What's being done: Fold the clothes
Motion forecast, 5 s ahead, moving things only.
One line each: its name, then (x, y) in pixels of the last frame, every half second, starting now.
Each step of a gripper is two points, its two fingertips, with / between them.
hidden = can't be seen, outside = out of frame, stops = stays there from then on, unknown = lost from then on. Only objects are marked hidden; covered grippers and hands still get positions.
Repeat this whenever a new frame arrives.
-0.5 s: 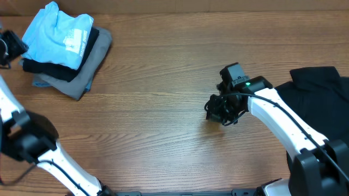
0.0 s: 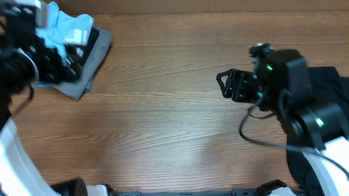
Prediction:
robot's left gripper: (49, 47)/(89, 53) (84, 88)/(122, 95) (88, 92)/(124, 96) (95, 88)/(128, 92) (95, 88)/(129, 91) (95, 88)/(129, 91) (95, 88)/(129, 91) (95, 88)/(129, 91) (95, 88)/(129, 91) (95, 88)/(128, 92) (76, 68)/(116, 75)
robot's right gripper: (217, 77)/(241, 80) (223, 83)/(251, 85) (223, 84)/(252, 86) (228, 70)/(261, 67) (249, 96)/(282, 91) (250, 117)/(281, 114) (245, 114)/(273, 112) stops

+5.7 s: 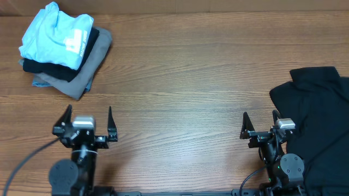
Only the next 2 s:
robot's left gripper: (71, 106)/(108, 107) (87, 113)/(119, 113) (91, 115)/(121, 116) stops

